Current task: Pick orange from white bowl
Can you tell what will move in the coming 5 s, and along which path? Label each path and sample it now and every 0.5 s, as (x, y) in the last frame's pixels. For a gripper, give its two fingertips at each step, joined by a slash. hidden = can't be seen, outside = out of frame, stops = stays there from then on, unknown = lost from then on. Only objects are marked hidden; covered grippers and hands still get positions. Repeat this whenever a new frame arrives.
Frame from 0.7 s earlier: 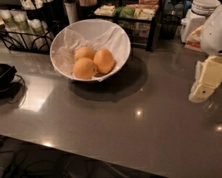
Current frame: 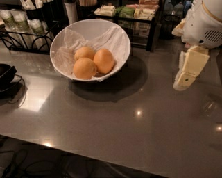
white robot gripper with cream fingers: (178, 88)/(172, 33) (167, 84)/(164, 33) (156, 81)/(156, 32) (143, 76)/(144, 30) (130, 71)/(132, 28) (121, 67)/(123, 26) (118, 67)/(120, 27) (110, 66)/(112, 30) (108, 65)/(109, 31) (108, 66)/(109, 32) (106, 67)/(107, 36)

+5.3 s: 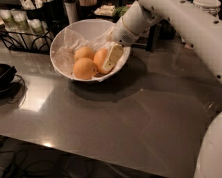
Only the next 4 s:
orange: (104, 61) (104, 61) (103, 61) (104, 60) (104, 60) (104, 60) (103, 58) (103, 52) (105, 45)
white robot gripper with cream fingers: (105, 69)/(106, 39) (104, 72)/(105, 42) (104, 74)/(104, 46) (103, 74)/(104, 47) (103, 74)/(104, 48) (103, 73)/(104, 47) (102, 72)/(105, 46) (103, 66)/(105, 39) (106, 60)/(107, 31)

